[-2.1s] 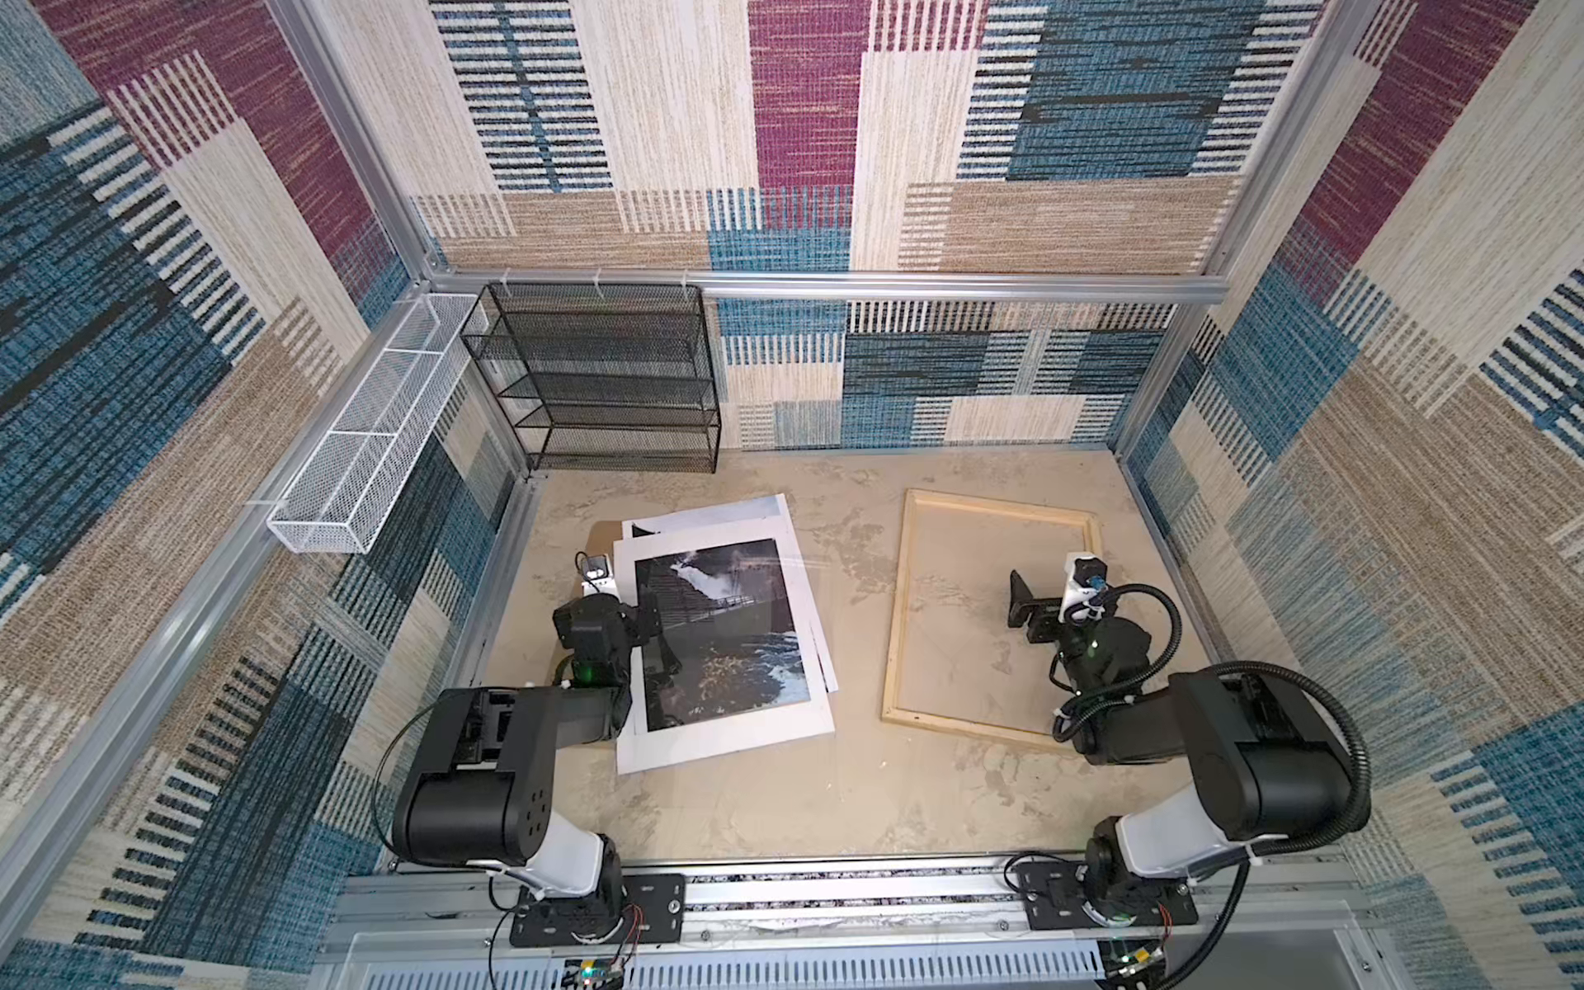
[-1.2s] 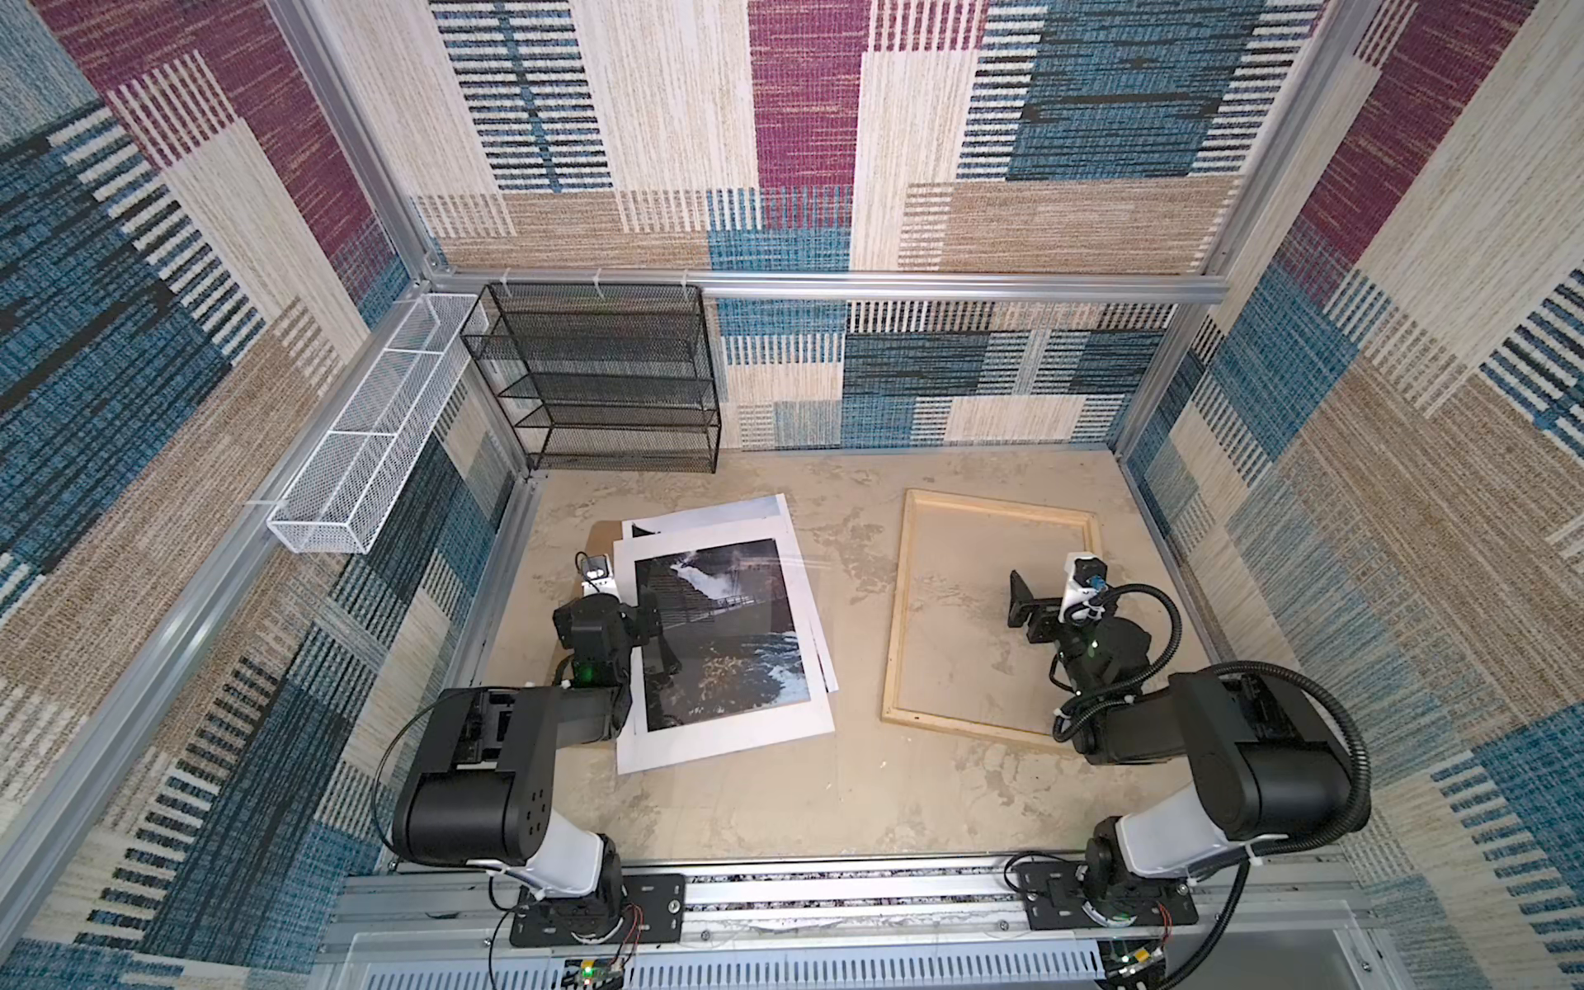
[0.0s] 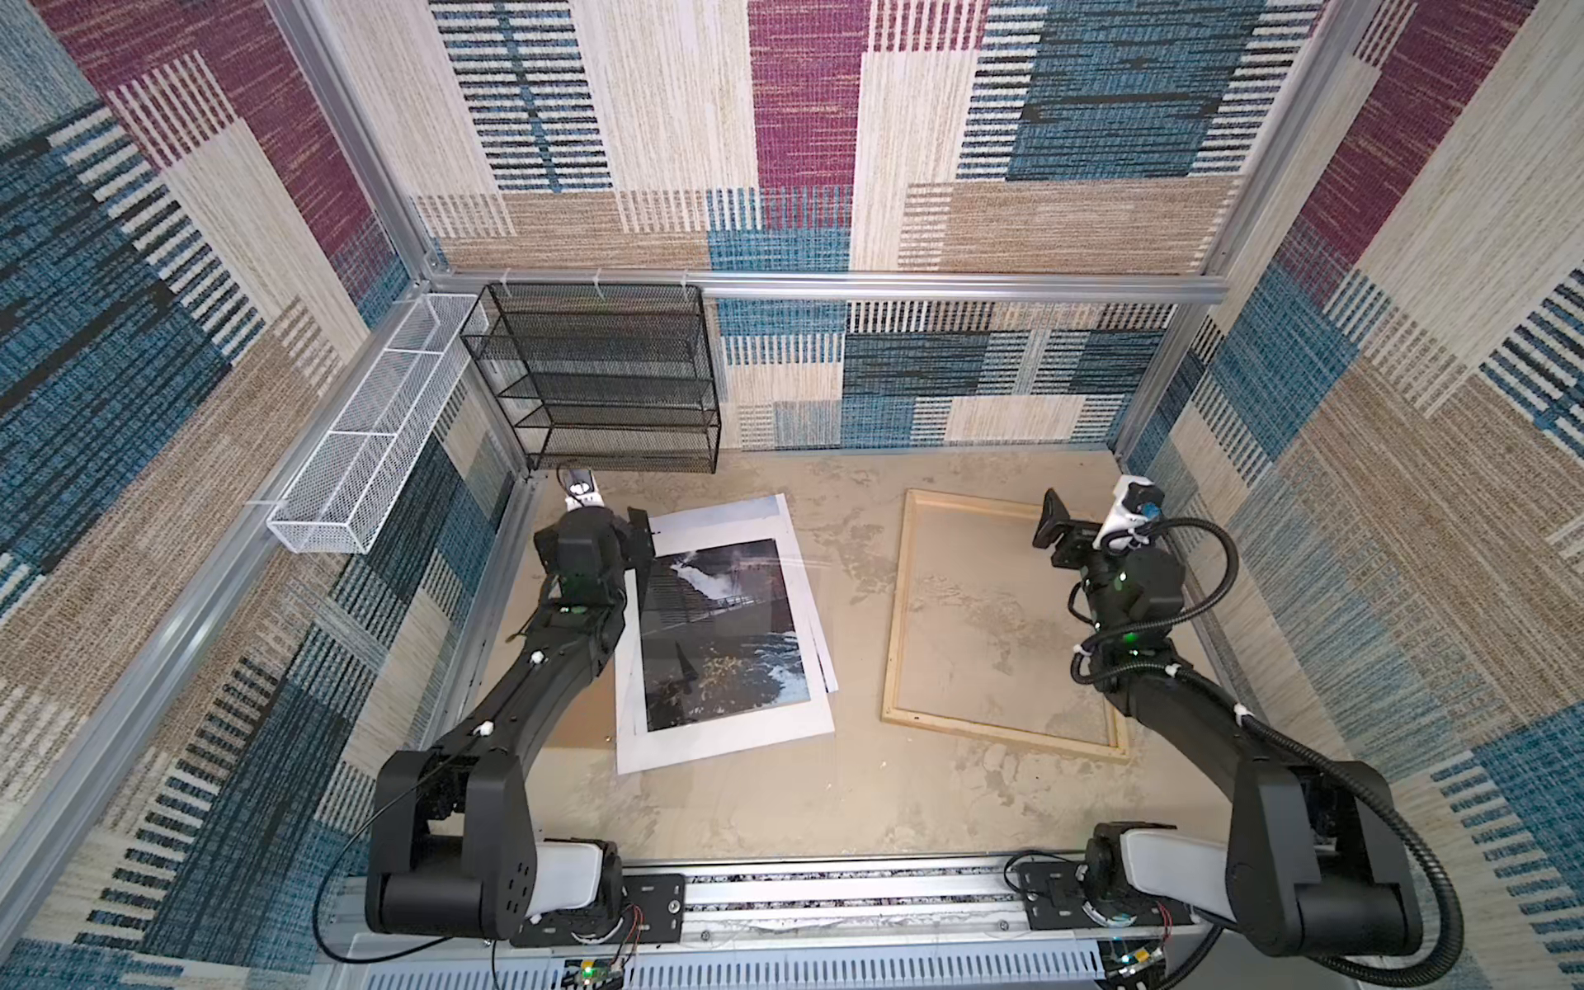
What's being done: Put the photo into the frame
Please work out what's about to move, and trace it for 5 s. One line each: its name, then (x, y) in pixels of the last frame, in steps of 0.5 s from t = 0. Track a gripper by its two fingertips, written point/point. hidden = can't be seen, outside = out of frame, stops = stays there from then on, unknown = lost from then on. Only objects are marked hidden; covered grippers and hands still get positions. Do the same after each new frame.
robot's left gripper: (562, 526)/(628, 512) (591, 566)/(651, 547) (629, 639)/(676, 621) (638, 650)/(682, 634) (641, 656)/(685, 639) stops
robot's right gripper: (1051, 493)/(1116, 502) (936, 490)/(983, 495) (854, 558)/(892, 568) (821, 587)/(857, 596) (810, 619)/(845, 631) (808, 632)/(841, 649) (801, 630)/(831, 651) (803, 619)/(830, 638) (803, 610)/(826, 626) (801, 609)/(819, 622) (801, 610)/(811, 617)

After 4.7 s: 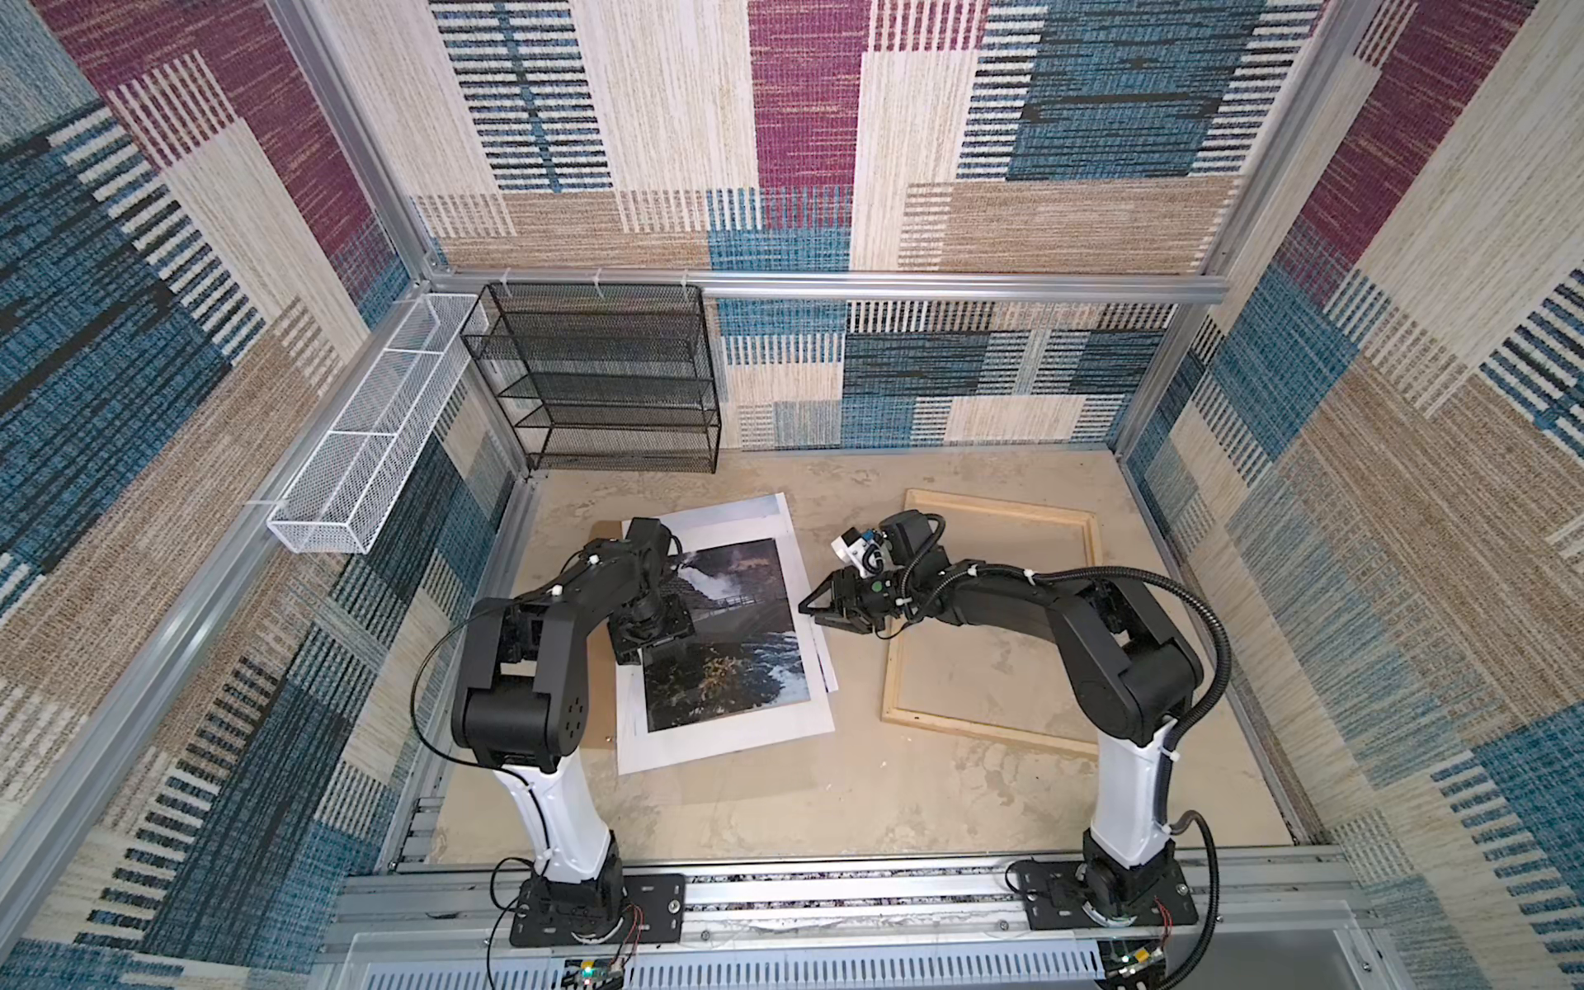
clear plastic sheet: (720, 619) (723, 619) (723, 616) (740, 596) (785, 579) (851, 559) (911, 554) (940, 570) (964, 583) (975, 590) (982, 594)
robot's left gripper: (643, 665)/(686, 649) (644, 662)/(687, 646) (649, 637)/(695, 619) (643, 617)/(690, 599) (673, 602)/(720, 587) (734, 588)/(778, 579) (781, 578)/(822, 569) (814, 589)/(853, 581) (840, 598)/(879, 593) (872, 611)/(903, 608) (881, 621)/(909, 619)
robot's right gripper: (800, 608)/(814, 619) (804, 613)/(808, 616) (803, 611)/(804, 611) (828, 582)/(829, 582) (880, 561)/(880, 561) (949, 545)/(949, 545) (1010, 545)/(1010, 545) (1034, 567)/(1035, 567) (1053, 584)/(1053, 585) (1056, 584)/(1056, 584) (1062, 580)/(1070, 583)

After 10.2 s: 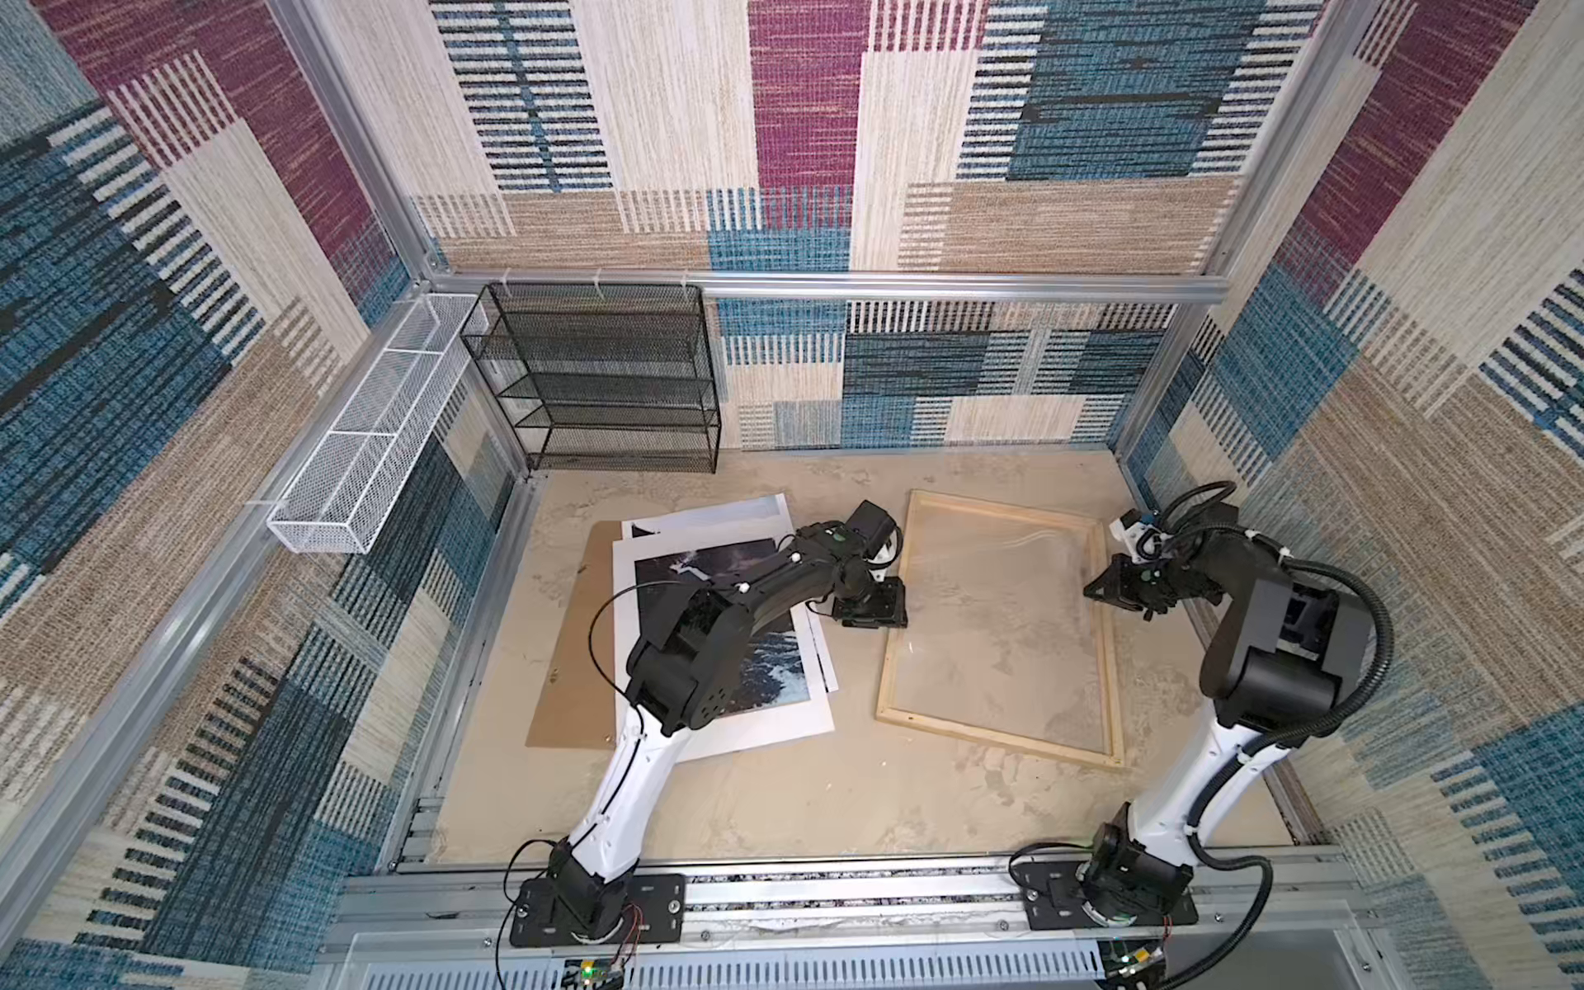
clear plastic sheet: (1000, 611) (1000, 611) (1000, 611) (985, 606) (969, 600) (959, 596) stops
wooden picture frame: (1000, 624) (1000, 624) (1000, 624) (985, 615) (969, 607) (960, 601) stops
robot's left gripper: (880, 624)/(907, 624) (880, 624)/(906, 623) (887, 624)/(901, 624) (869, 616)/(877, 615) (852, 614)/(861, 613) (851, 613)/(860, 612) (849, 613)/(858, 612) (849, 613)/(858, 612) (849, 613)/(858, 612) (836, 612)/(864, 607) (832, 558)/(862, 554)
robot's right gripper: (1089, 593)/(1089, 593) (1090, 596)/(1090, 596) (1089, 590)/(1089, 590) (1062, 574)/(1063, 574) (1045, 563)/(1046, 563) (1041, 565)/(1041, 565) (1036, 567)/(1036, 567) (1034, 573)/(1034, 573) stops

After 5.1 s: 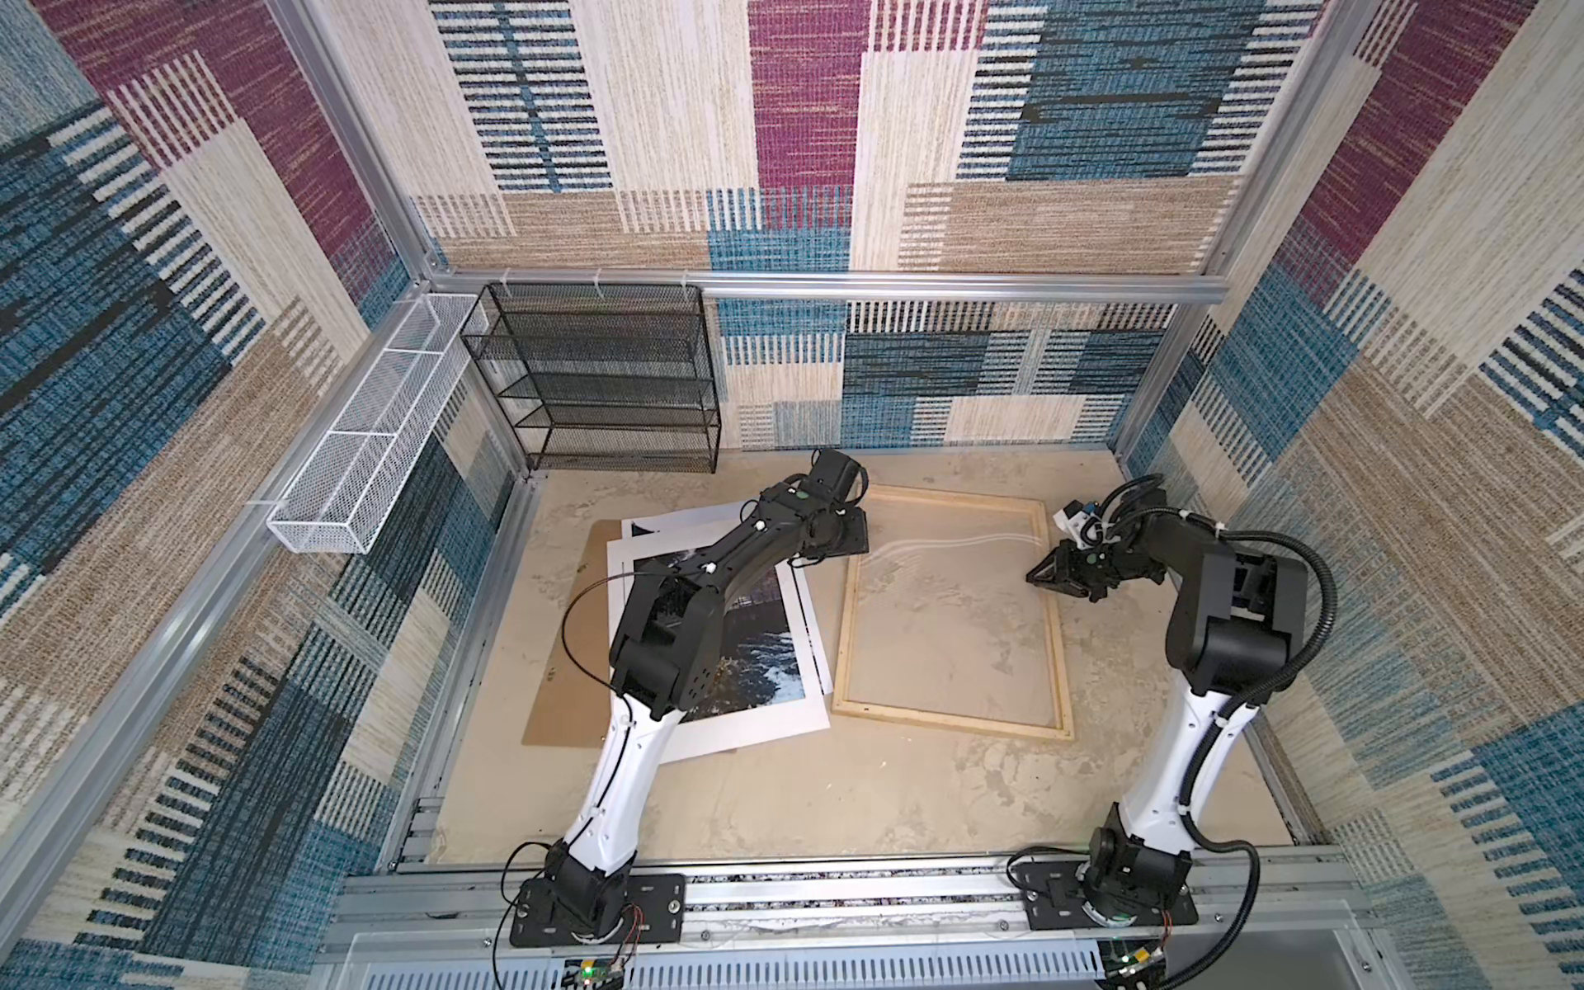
robot's left gripper: (833, 543)/(863, 539) (843, 522)/(872, 521) (850, 531)/(880, 537) (843, 532)/(868, 540) (843, 533)/(868, 541) (842, 534)/(868, 542) (836, 525)/(864, 533) (828, 562)/(850, 567) stops
robot's right gripper: (1028, 578)/(1034, 582) (1028, 579)/(1034, 582) (1028, 580)/(1035, 583) (1030, 578)/(1039, 582) (1027, 571)/(1045, 579) (1034, 570)/(1055, 577) (1048, 545)/(1068, 554) (1034, 510)/(1051, 520) (1017, 485)/(1036, 493) (1012, 495)/(1030, 502) (1006, 506)/(1025, 511)

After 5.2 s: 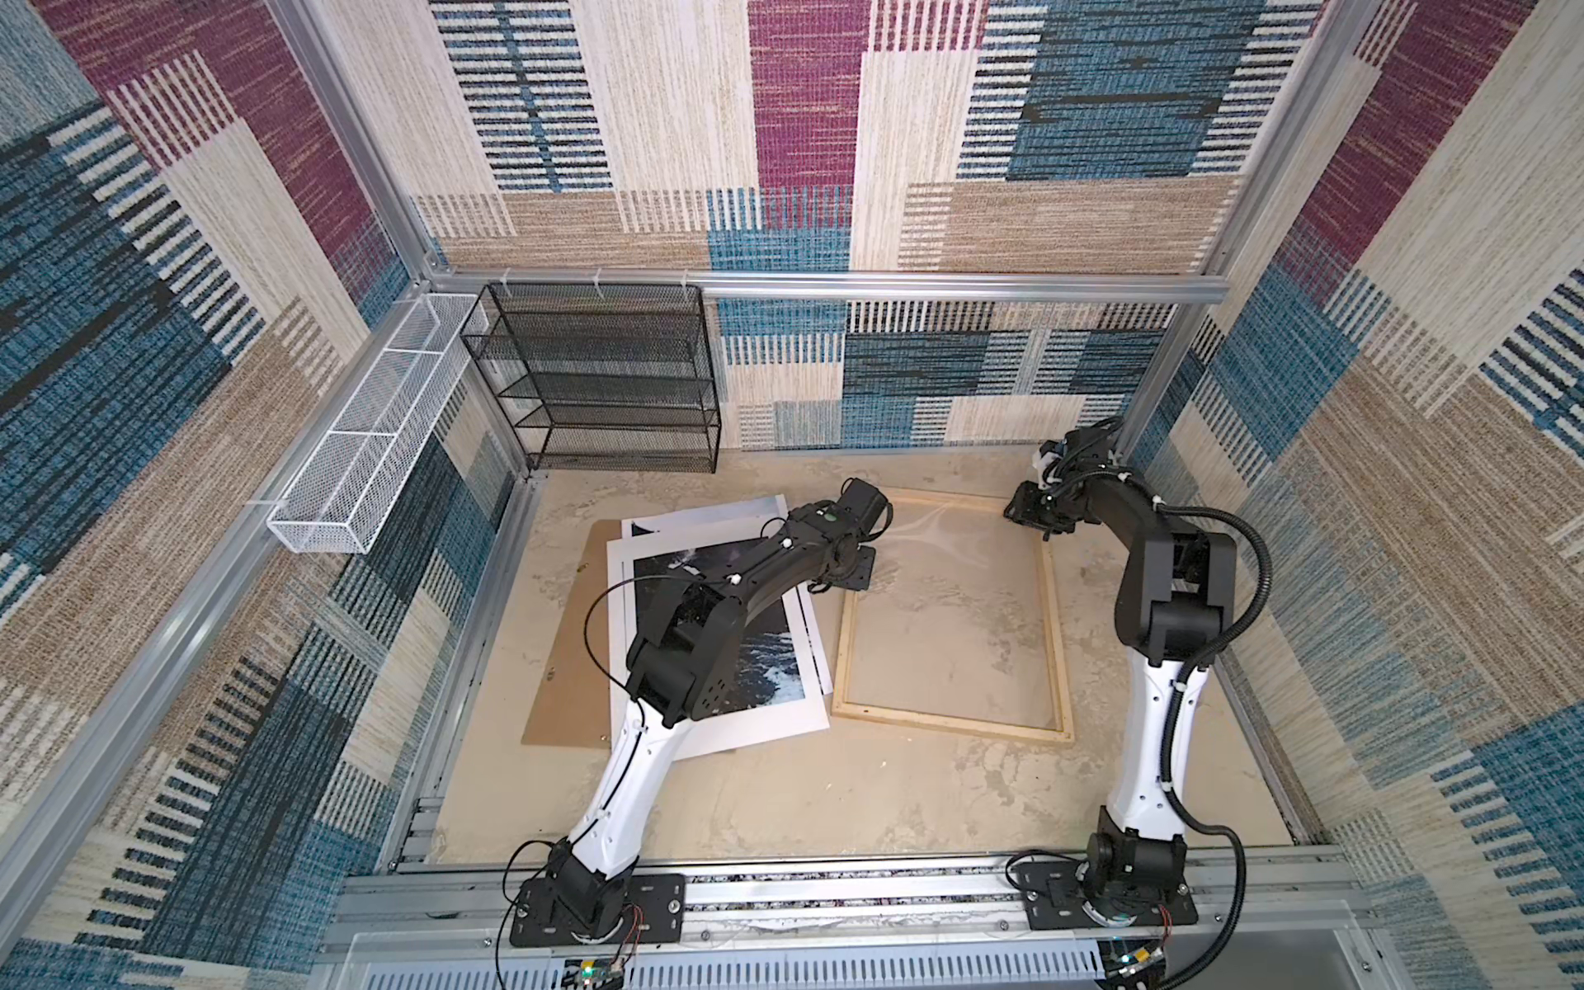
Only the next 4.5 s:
clear plastic sheet: (950, 609) (950, 609) (949, 609) (942, 615) (943, 625) (948, 634) stops
robot's left gripper: (835, 571)/(854, 575) (835, 573)/(856, 577) (841, 578)/(854, 582) (837, 589)/(845, 590) (839, 606)/(846, 606) (841, 610)/(848, 610) (841, 613)/(848, 613) (840, 613)/(848, 613) (838, 626)/(849, 626) (839, 626)/(849, 626)
robot's right gripper: (1006, 515)/(1025, 520) (1010, 524)/(1029, 529) (1013, 516)/(1033, 521) (980, 502)/(998, 507) (896, 473)/(913, 475) (863, 492)/(878, 493) (856, 500)/(871, 501) (857, 503)/(871, 503) stops

